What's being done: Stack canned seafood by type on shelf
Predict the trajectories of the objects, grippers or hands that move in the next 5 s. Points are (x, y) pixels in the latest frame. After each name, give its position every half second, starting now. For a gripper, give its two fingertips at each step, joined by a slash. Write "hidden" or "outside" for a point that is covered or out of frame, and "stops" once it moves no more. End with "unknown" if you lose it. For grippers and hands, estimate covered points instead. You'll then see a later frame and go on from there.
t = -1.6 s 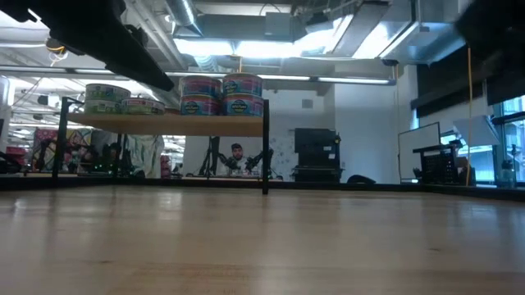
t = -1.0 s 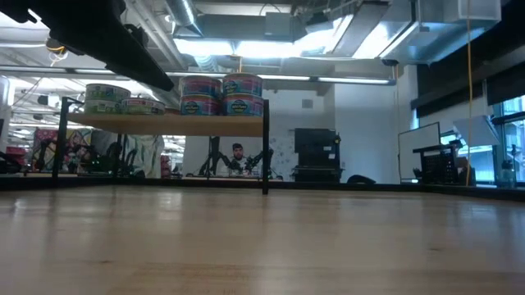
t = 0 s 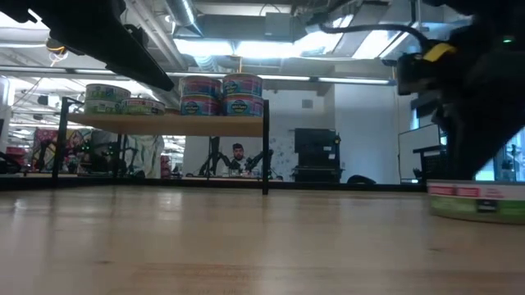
green and white tuna can: (486, 202) (386, 200) (289, 198) (240, 196) (221, 196) (221, 196) (221, 196) (221, 196) (223, 196) (225, 194) (226, 192)
robot's left gripper: (172, 86)/(160, 77) (174, 87)/(164, 78) (178, 88)/(170, 78) (187, 95)/(182, 86) (187, 102)/(184, 94) (187, 101)/(183, 94) (189, 102)/(185, 94) (213, 135)/(205, 128) (212, 161)/(209, 161) (207, 184)/(207, 184) (199, 188)/(199, 188)
robot's right gripper: (466, 200)/(458, 198) (371, 200)/(369, 200) (288, 197)/(290, 197) (214, 182)/(221, 181) (218, 158)/(223, 157) (276, 115)/(276, 116) (321, 112)/(317, 116) (318, 111)/(314, 115) (300, 121)/(283, 130) (256, 157)/(239, 143) (266, 193)/(246, 154)

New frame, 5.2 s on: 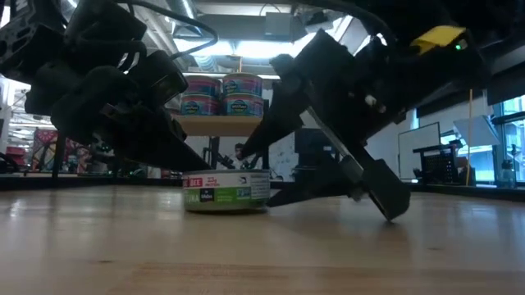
green and white tuna can: (226, 191) (224, 188) (221, 186) (216, 180) (215, 175) (240, 167) (231, 156) (216, 143) (197, 102) (177, 61) (173, 82)
robot's left gripper: (199, 188)/(199, 188) (199, 188)/(199, 188) (192, 184)/(192, 184) (194, 183)/(194, 183) (199, 177)/(197, 174) (204, 143)/(188, 135) (214, 136)/(197, 142) (211, 132)/(201, 136) (188, 85)/(182, 87) (168, 31)/(165, 30) (170, 82)/(162, 85)
robot's right gripper: (269, 206)/(245, 160) (275, 221)/(246, 175) (261, 220)/(235, 180) (245, 208)/(228, 180) (241, 198)/(229, 176) (261, 176)/(254, 161) (245, 159)/(245, 149) (229, 142)/(232, 136) (263, 113)/(258, 107) (279, 140)/(273, 130) (279, 140)/(274, 130)

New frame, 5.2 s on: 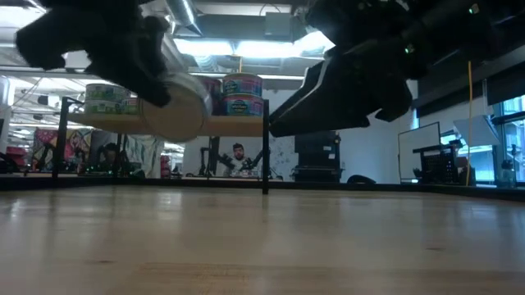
green and white tuna can: (176, 107) (155, 71) (144, 62) (146, 84) (145, 88) stops
robot's left gripper: (176, 96)/(167, 102) (152, 27)/(150, 31) (143, 57)/(143, 64) (147, 80)/(146, 88) (146, 86)/(145, 97) (147, 82)/(145, 92) (147, 85)/(143, 95) (161, 58)/(158, 55) (142, 79)/(125, 69) (176, 89)/(162, 85) (173, 92)/(160, 89)
robot's right gripper: (271, 131)/(271, 120) (272, 133)/(272, 121) (269, 133)/(270, 123) (270, 137)/(272, 127) (271, 138)/(272, 127) (271, 138)/(272, 127) (271, 138)/(272, 127) (270, 137)/(272, 126) (367, 131)/(327, 125) outside outside

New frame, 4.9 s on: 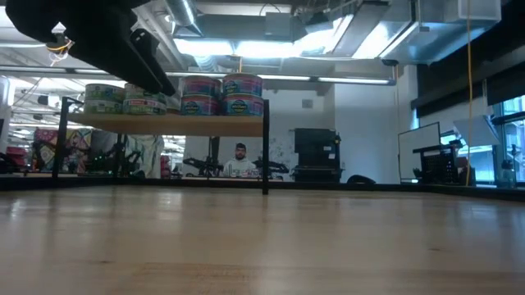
blue and pink salmon can: hidden hidden (395, 200) (310, 190) (274, 188) (274, 188) (271, 187) (267, 186) (266, 185) (264, 183) (266, 179)
robot's left gripper: (173, 93)/(159, 90) (174, 91)/(162, 88) (174, 91)/(162, 88) (175, 90)/(164, 87) (190, 72)/(182, 61) (245, 112)/(243, 105) (263, 164)/(261, 163) (248, 175)/(248, 174) (243, 177)/(243, 177) stops
robot's right gripper: outside outside (432, 196)/(431, 202) (306, 179)/(309, 181) (285, 130)/(286, 131) (315, 138)/(313, 139) (312, 135)/(309, 135) (307, 160)/(298, 156) (299, 179)/(277, 141) (305, 205)/(276, 160) (284, 215)/(257, 170)

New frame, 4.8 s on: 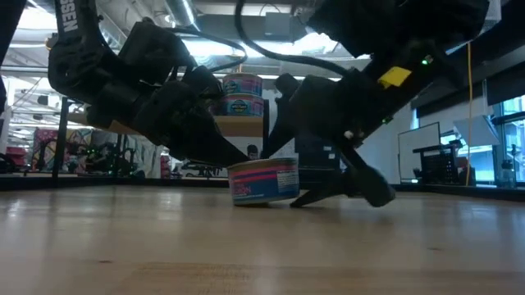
blue and pink salmon can: (263, 182) (270, 175) (276, 169) (258, 148) (233, 124) (208, 100) (163, 34) (158, 2) (172, 61) (172, 74) (172, 88)
robot's left gripper: (244, 173)/(244, 173) (244, 173)/(244, 173) (250, 135)/(243, 127) (241, 123)/(223, 131) (241, 118)/(227, 123) (223, 105)/(214, 108) (170, 36)/(165, 34) outside (169, 50)/(173, 56) (169, 81)/(172, 86) (169, 91)/(173, 97)
robot's right gripper: (293, 212)/(264, 166) (278, 207)/(264, 180) (283, 176)/(274, 153) (260, 142)/(260, 127) (244, 120)/(248, 111) (264, 104)/(267, 93) (295, 121)/(288, 115) (288, 122)/(280, 119) (289, 125)/(281, 120) (295, 139)/(286, 131) (297, 141)/(287, 133)

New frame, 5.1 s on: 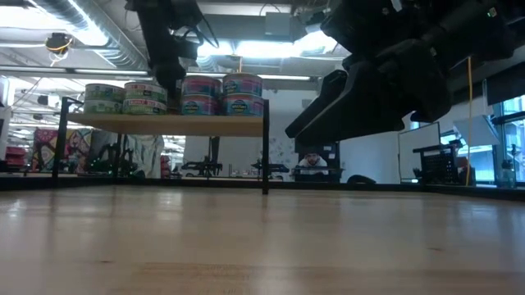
blue and pink salmon can: (172, 91) (171, 92) (170, 93) (170, 93) (170, 95) (170, 98) (170, 98) (170, 98) (167, 98) (164, 98) (160, 98)
robot's left gripper: (169, 92)/(172, 98) (168, 92)/(171, 99) (161, 94)/(162, 101) (159, 83)/(161, 91) (164, 84)/(165, 90) (157, 85)/(159, 92) (152, 84)/(155, 91) (171, 73)/(178, 77) (158, 87)/(164, 94) (156, 90)/(162, 95) (150, 84)/(154, 88)

